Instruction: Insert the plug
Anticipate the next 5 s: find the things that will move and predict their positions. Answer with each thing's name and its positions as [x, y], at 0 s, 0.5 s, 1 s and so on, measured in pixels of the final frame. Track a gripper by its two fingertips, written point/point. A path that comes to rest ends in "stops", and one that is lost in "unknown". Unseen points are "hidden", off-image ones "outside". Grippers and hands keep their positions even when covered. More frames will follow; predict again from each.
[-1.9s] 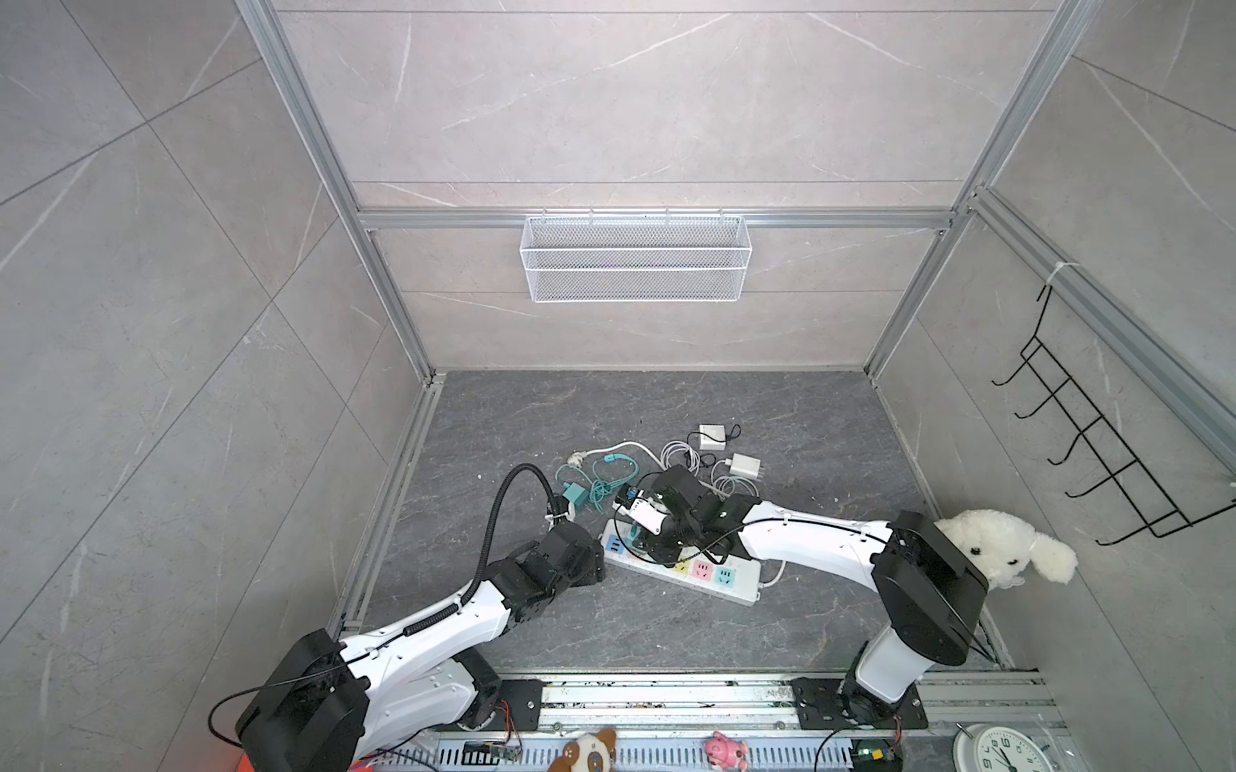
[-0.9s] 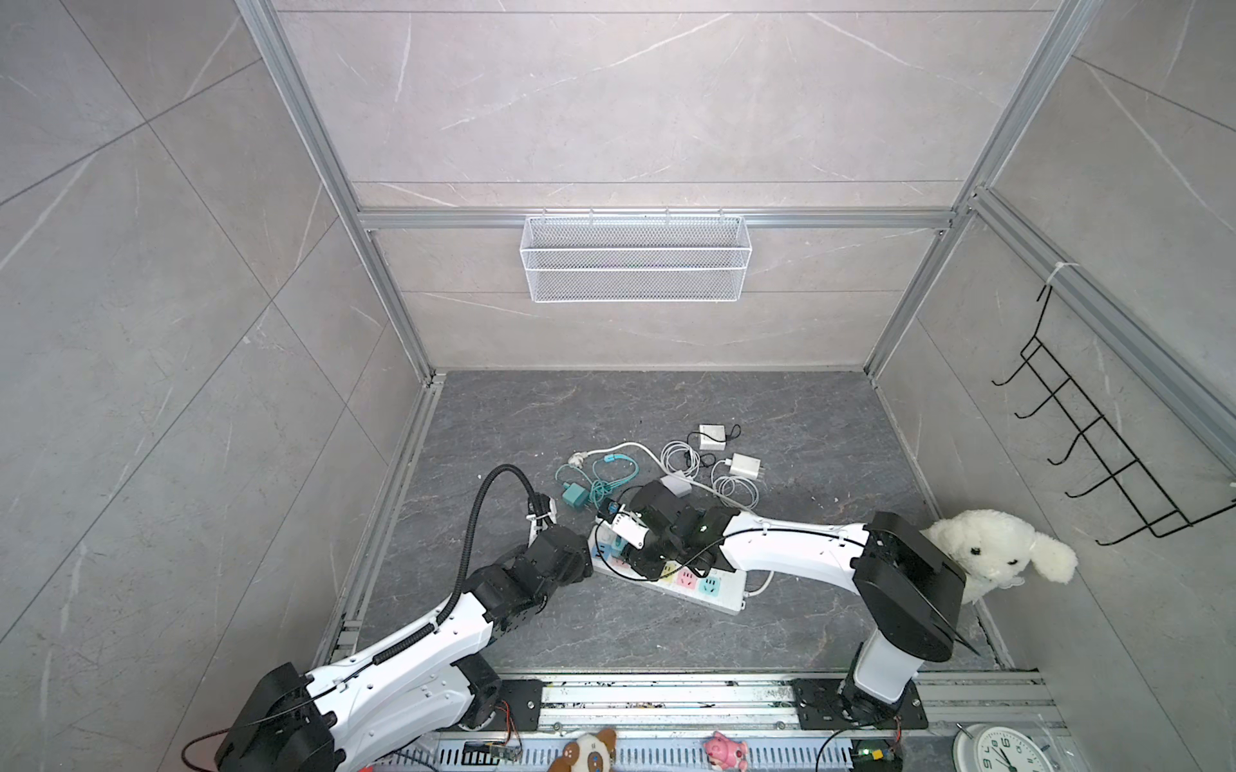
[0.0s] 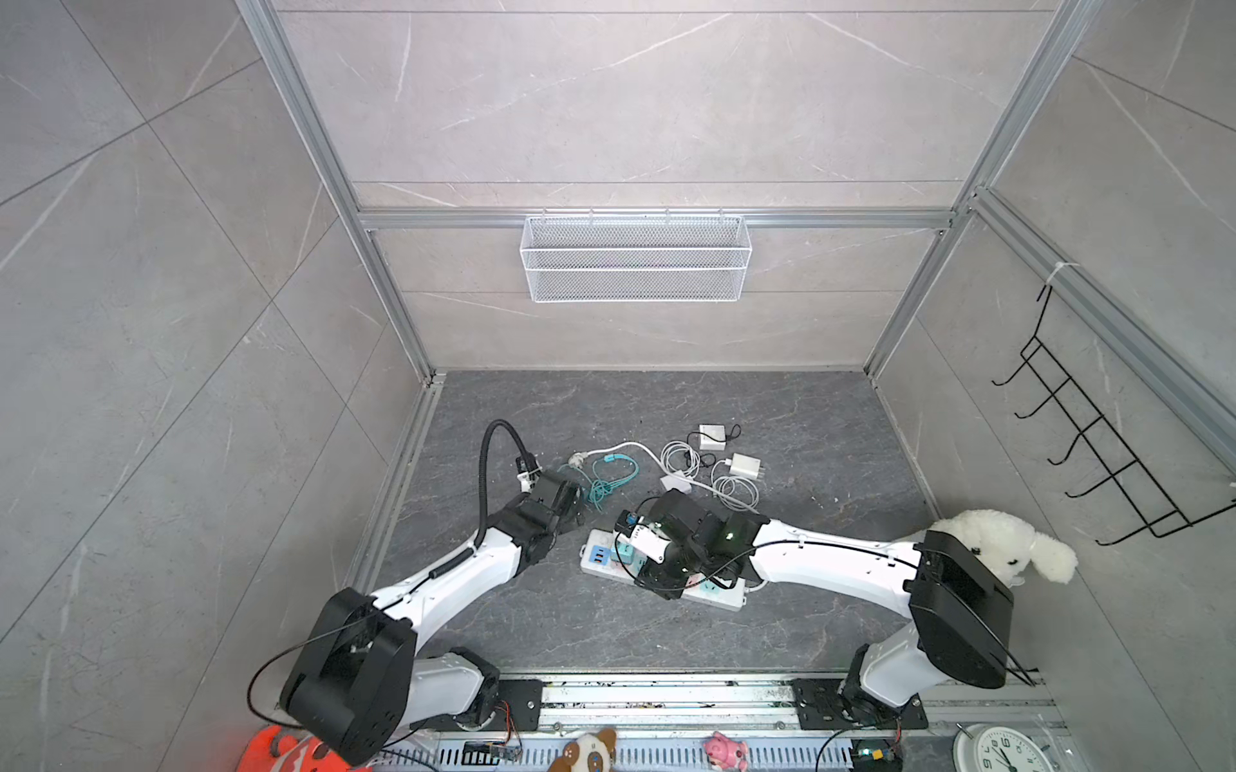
teal charger plug: [574, 496] hidden hidden hidden hidden hidden [572, 459] [624, 463] [659, 465] [668, 465] [675, 465]
robot's left gripper: [532, 516]/[570, 502] [554, 500]/[584, 485] [557, 504]/[582, 489] [552, 512]/[575, 501] [555, 511]/[573, 503] [552, 489]/[572, 483] [557, 469]/[577, 469] [625, 455]/[642, 465] [660, 464]/[675, 478] [668, 466]/[683, 481] [672, 464]/[687, 480]
robot's right gripper: [637, 584]/[649, 560] [648, 589]/[659, 565] [650, 585]/[662, 561] [649, 584]/[661, 560] [649, 584]/[662, 559] [656, 573]/[671, 548] [665, 513]/[687, 494] [661, 492]/[680, 482] [674, 472]/[689, 467] stops

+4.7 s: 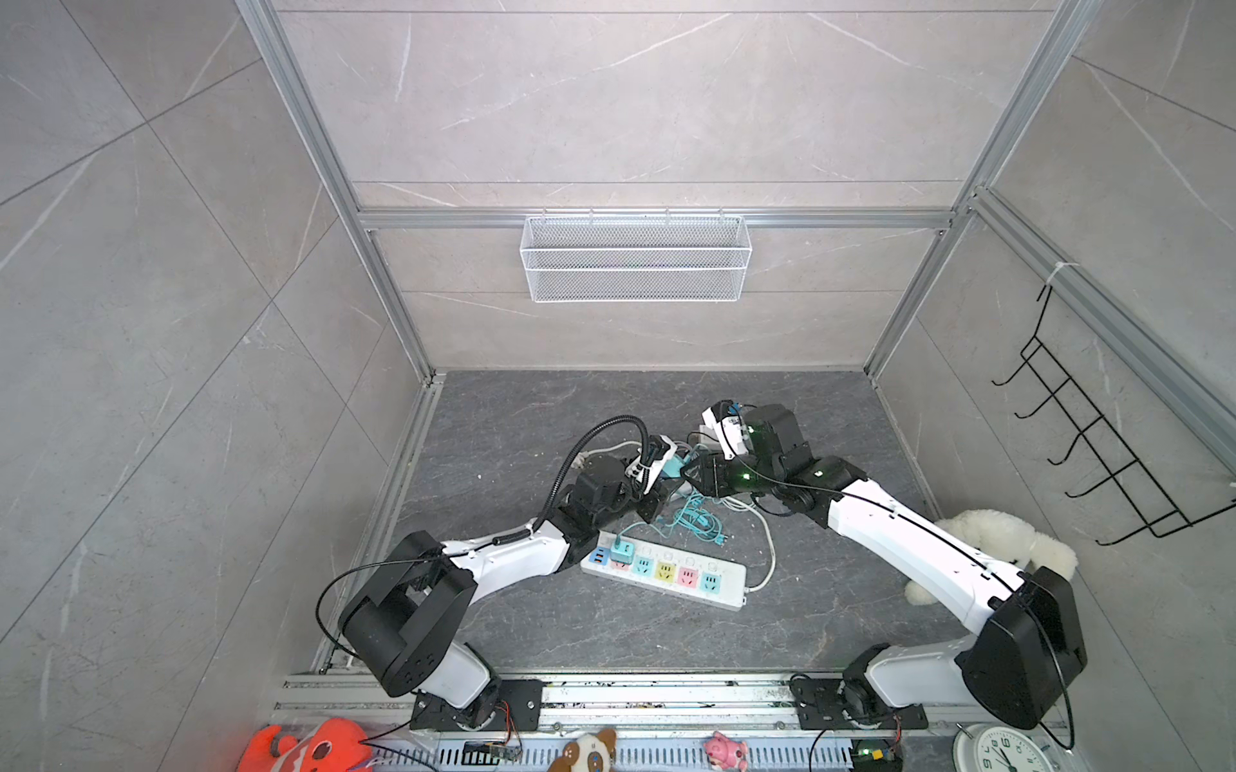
teal charger plug: [672, 465] [678, 465] [680, 465] [681, 465] [686, 465] [718, 477] [717, 509] [688, 553] [676, 558] [668, 554] [660, 549]
robot's left gripper: [669, 464]/[684, 480] [672, 464]/[687, 480] [672, 463]/[687, 479] [673, 465]/[688, 480] [667, 462]/[692, 488] [604, 464]/[638, 482] [564, 504]/[597, 510] [538, 561]/[568, 558] [548, 573]/[576, 570] [556, 568]/[583, 565] [559, 559]/[585, 557]
robot's right gripper: [681, 472]/[697, 469] [673, 468]/[689, 466] [671, 465]/[684, 463] [672, 466]/[680, 465] [679, 466]/[689, 464] [722, 463]/[733, 459] [719, 524]/[728, 519] [685, 563]/[693, 553] [664, 567]/[671, 555] [647, 557]/[653, 545] [652, 547]/[659, 535]

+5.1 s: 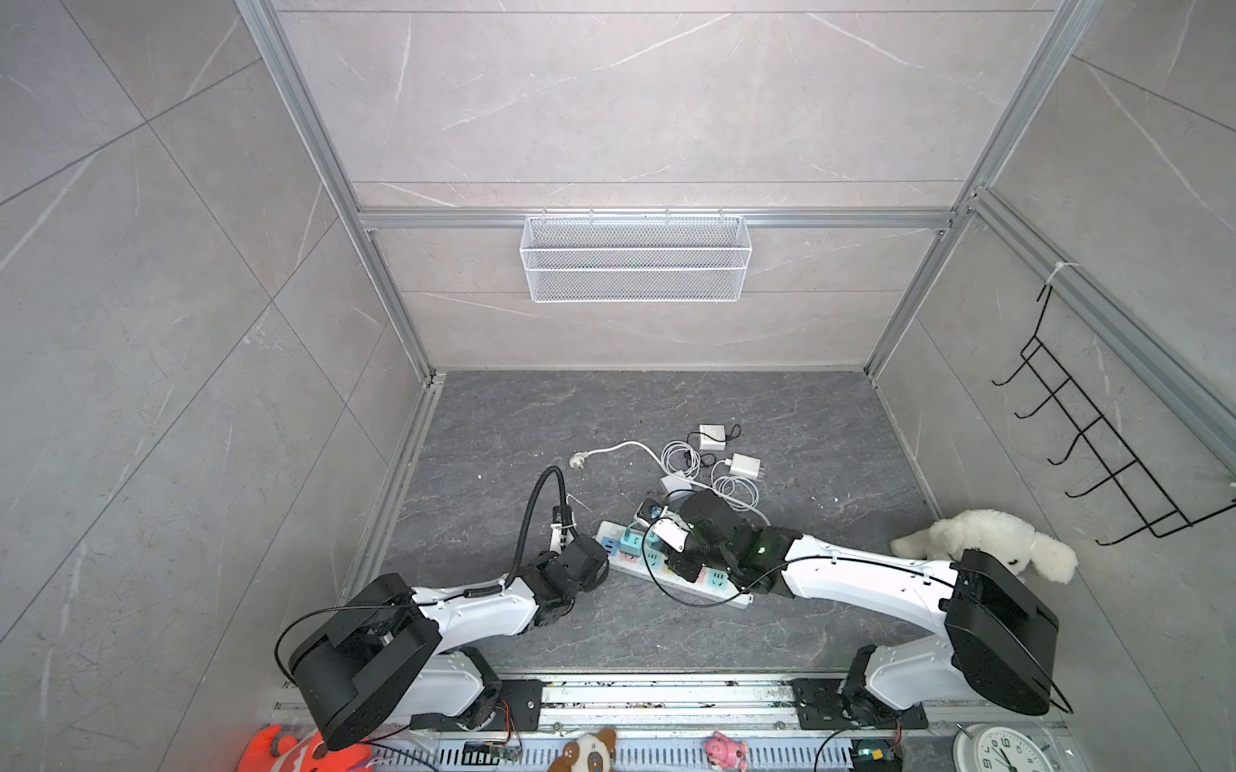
teal charger plug: [659, 548] [662, 530] [659, 542] [657, 544] [657, 545] [657, 546] [655, 546] [653, 545] [649, 545] [638, 551] [628, 557]
robot's left gripper: [561, 556]/[587, 554] [563, 553]/[589, 551] [567, 551]/[593, 549] [567, 549]/[593, 547] [567, 547]/[593, 545] [568, 543]/[594, 541] [566, 544]/[592, 543] [563, 539]/[590, 538] [549, 530]/[576, 528] [540, 525]/[569, 523] [536, 524]/[566, 522]
robot's right gripper: [655, 544]/[661, 532] [659, 534]/[666, 522] [656, 547]/[661, 535] [655, 551]/[660, 539] [656, 549]/[662, 537] [656, 548]/[662, 536] [656, 552]/[662, 539] [656, 551]/[661, 538] [649, 552]/[655, 540] [637, 561]/[643, 550] [625, 564]/[631, 552]

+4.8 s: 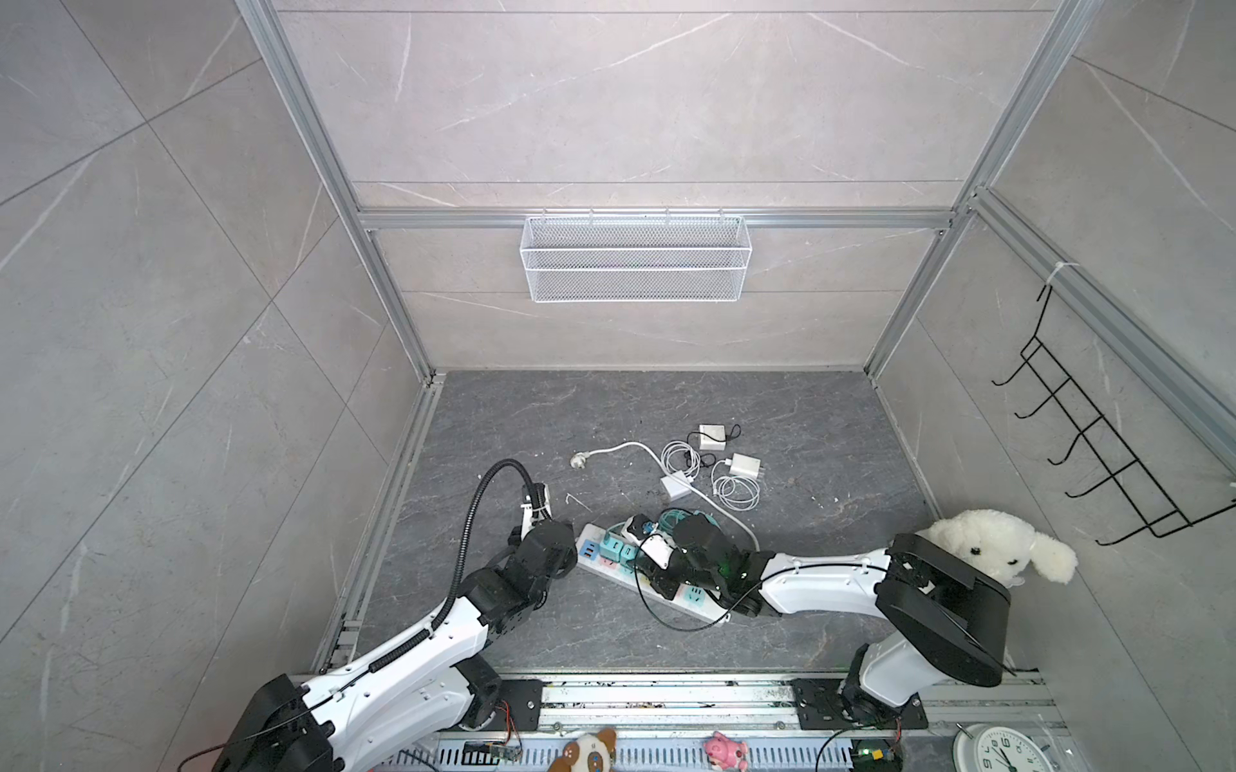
robot's left gripper: [538, 524]/[567, 522] [531, 525]/[567, 522] [526, 523]/[567, 519] [532, 494]/[578, 492] [540, 488]/[586, 487] [546, 482]/[592, 484] [581, 457]/[625, 464] [637, 447]/[672, 462] [658, 445]/[689, 461] [660, 457]/[689, 473] [652, 461]/[681, 476]
robot's right gripper: [629, 564]/[635, 552] [626, 577]/[635, 559] [628, 583]/[638, 561] [636, 589]/[646, 566] [637, 604]/[646, 581] [636, 601]/[642, 578] [664, 511]/[680, 496] [715, 471]/[734, 469] [733, 469]/[752, 470] stops

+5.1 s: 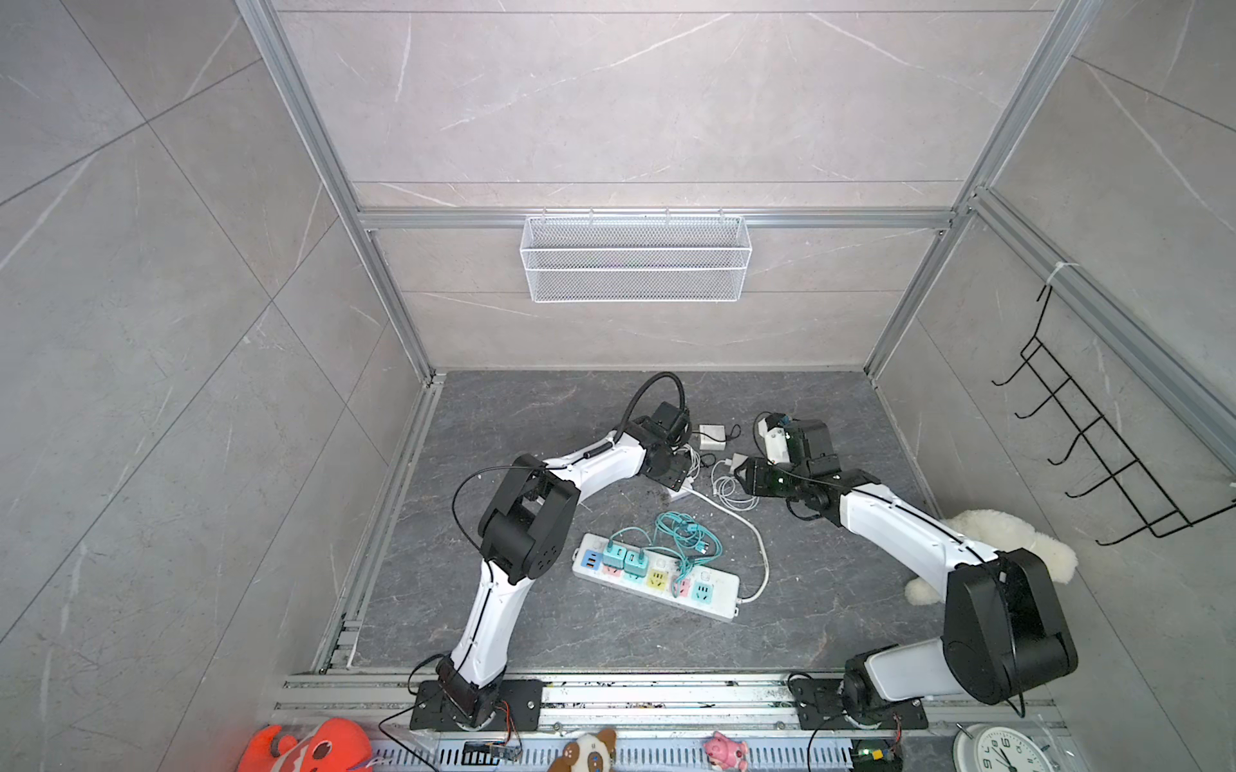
white charger plug: [678, 486] [680, 484] hidden hidden hidden hidden hidden [715, 436] [721, 445] [730, 457] [735, 466]
robot's left gripper: [651, 463]/[680, 477] [646, 476]/[675, 491] [643, 494]/[672, 511] [653, 479]/[681, 495] [659, 486]/[685, 501] [664, 486]/[683, 498] [670, 479]/[689, 491] [689, 442]/[710, 453] [704, 458]/[722, 471] [720, 454]/[736, 472] [734, 463]/[747, 485]
robot's right gripper: [735, 472]/[753, 474] [735, 472]/[753, 473] [734, 473]/[752, 474] [734, 472]/[752, 473] [734, 471]/[752, 472] [734, 471]/[752, 472] [737, 468]/[755, 469] [748, 463]/[767, 464] [758, 465]/[778, 466] [751, 465]/[769, 466] [750, 461]/[767, 461]

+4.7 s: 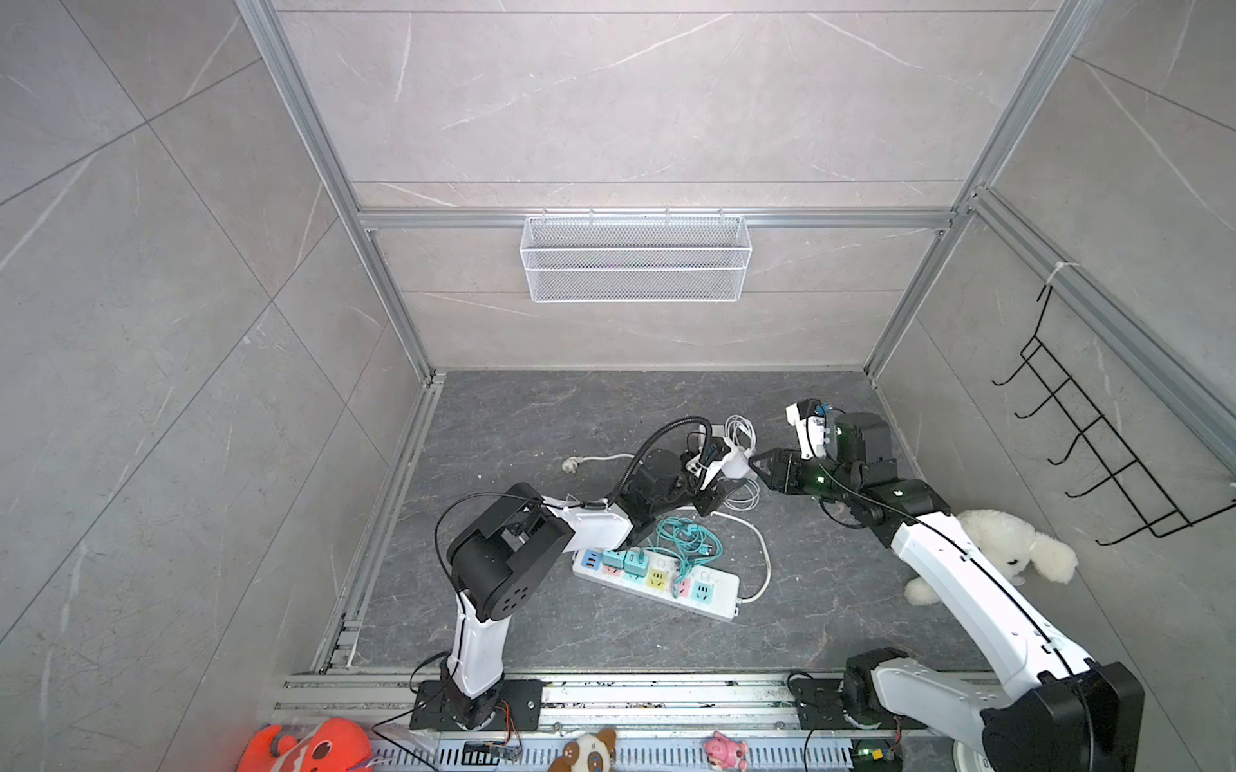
white charger plug: [734, 463] [736, 467] [738, 469] [740, 471] [743, 470] [751, 467] [771, 473] [796, 498] [746, 511] [723, 462] [723, 433]
robot's left gripper: [731, 461]/[746, 481] [734, 463]/[748, 484] [734, 464]/[748, 486] [737, 470]/[750, 492] [743, 467]/[755, 489] [738, 467]/[757, 498] [694, 439]/[720, 465] [650, 505]/[674, 527] [646, 547]/[666, 568] [669, 578]/[687, 600] [667, 565]/[686, 583]
robot's right gripper: [749, 461]/[767, 462] [749, 464]/[767, 464] [743, 466]/[758, 466] [739, 469]/[754, 469] [741, 471]/[753, 471] [750, 467]/[760, 466] [773, 464]/[787, 464] [793, 502]/[808, 502] [743, 515]/[758, 513] [718, 467]/[733, 464] [717, 438]/[732, 434]

